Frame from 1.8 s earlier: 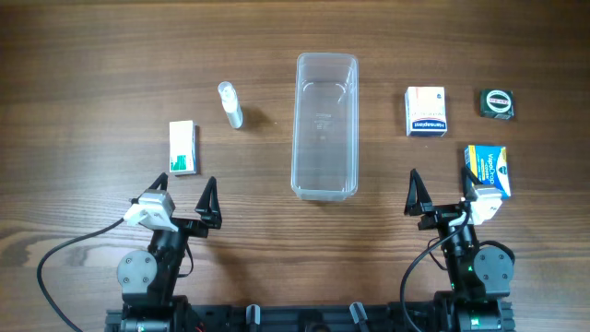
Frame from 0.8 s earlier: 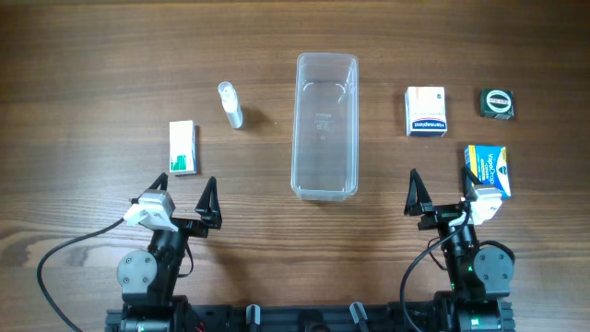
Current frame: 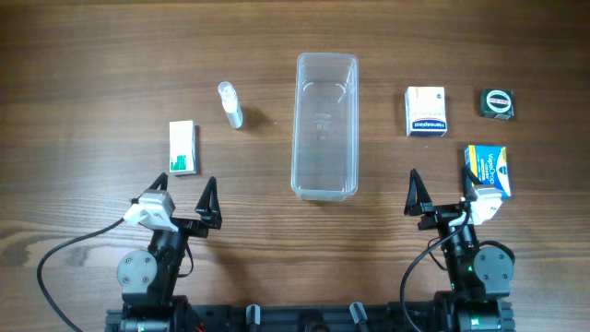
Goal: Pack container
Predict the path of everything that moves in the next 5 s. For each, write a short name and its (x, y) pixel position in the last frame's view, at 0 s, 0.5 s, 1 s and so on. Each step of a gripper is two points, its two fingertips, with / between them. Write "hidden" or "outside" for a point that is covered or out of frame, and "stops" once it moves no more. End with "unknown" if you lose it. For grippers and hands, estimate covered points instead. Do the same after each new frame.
robot's right gripper: (415, 172)/(461, 168) (415, 172)/(461, 168) (415, 172)/(461, 168) (413, 172)/(446, 168) (413, 145)/(458, 133) (398, 116)/(441, 120) (420, 103)/(462, 104) (414, 109)/(455, 108) (407, 123)/(446, 122) (410, 122)/(444, 121) (405, 111)/(438, 109)

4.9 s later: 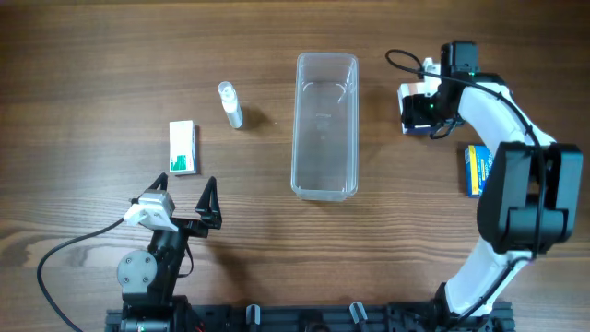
white Hansaplast box: (419, 108) (392, 100) (323, 113) (323, 107) (323, 109) (324, 117) (325, 124) (325, 124) (324, 120) (323, 115) (321, 109)
robot's right gripper: (405, 118)/(436, 116) (368, 108)/(405, 105) (306, 114)/(342, 117) (310, 95)/(345, 101) (307, 98)/(343, 101) (325, 115)/(343, 114) (330, 145)/(330, 145) (330, 161)/(330, 161) (324, 156)/(324, 156) (322, 143)/(322, 143) (318, 133)/(319, 133)

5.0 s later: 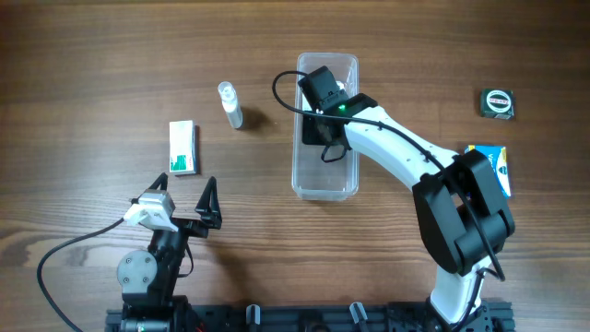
blue and yellow VapoDrops box: (488, 172) (488, 172) (488, 172) (488, 172) (488, 172) (488, 172) (488, 172) (488, 172) (488, 172) (490, 171) (480, 153)
robot's right gripper: (318, 133)/(319, 133) (319, 128)/(319, 128) (322, 132)/(324, 132) (341, 118)/(392, 119) (438, 138)/(494, 141) (461, 139)/(512, 137) (480, 160)/(526, 162) (473, 171)/(517, 175) (466, 174)/(508, 178) (471, 174)/(506, 179) (472, 168)/(505, 175)

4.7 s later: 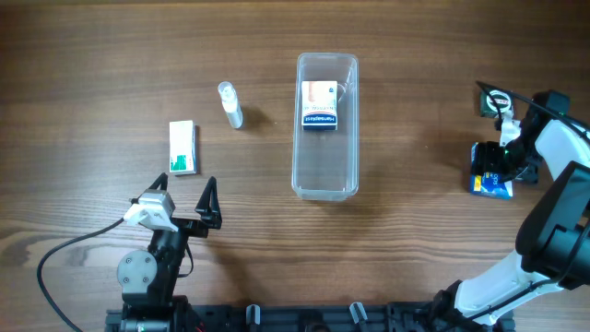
blue and yellow VapoDrops box: (491, 171) (473, 141) (437, 106) (348, 65) (323, 80) (322, 84) (323, 92) (322, 99) stops
robot's right gripper: (473, 172)/(506, 177) (464, 164)/(496, 171) (423, 98)/(457, 99) (321, 64)/(355, 63) (307, 84)/(339, 84) (307, 90)/(338, 91) (309, 92)/(342, 93) (305, 90)/(340, 92) (310, 92)/(335, 93) (306, 91)/(332, 93) (397, 45)/(454, 36)

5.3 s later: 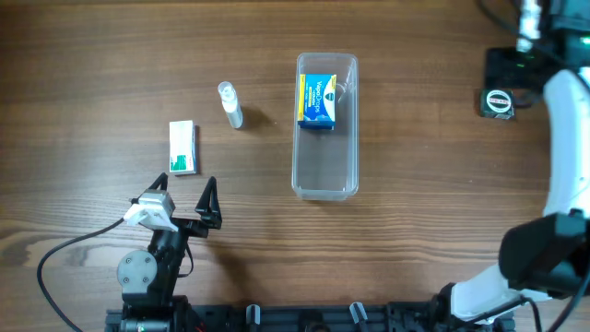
small dark green box with round logo: (497, 103) (497, 103) (497, 103) (497, 103) (497, 103) (497, 101) (497, 88) (471, 72) (357, 59) (322, 79) (317, 85)
robot's right gripper: (496, 75)/(552, 76) (484, 92)/(528, 96) (486, 96)/(528, 101) (480, 97)/(520, 102) (476, 104)/(512, 109) (480, 104)/(508, 109) (482, 105)/(506, 110) (471, 62)/(496, 68) (329, 62)/(360, 61) (310, 91)/(339, 93) (302, 91)/(332, 94)

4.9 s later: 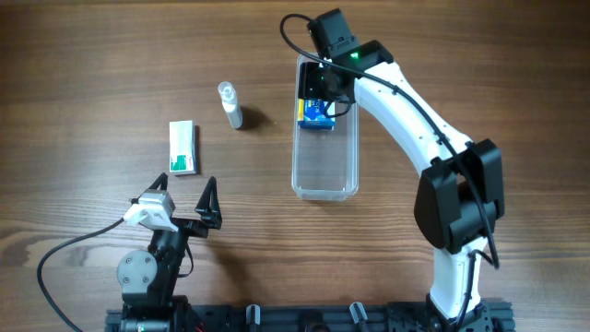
robot's left gripper: (166, 175)/(212, 179) (166, 175)/(212, 179) (166, 175)/(212, 179) (166, 175)/(212, 179) (166, 175)/(212, 179) (161, 161)/(212, 176) (149, 162)/(204, 170) (157, 149)/(205, 142) (158, 154)/(203, 146) stops
robot's right gripper: (303, 89)/(332, 92) (301, 90)/(332, 93) (322, 38)/(369, 46) (531, 68)/(570, 109) stops

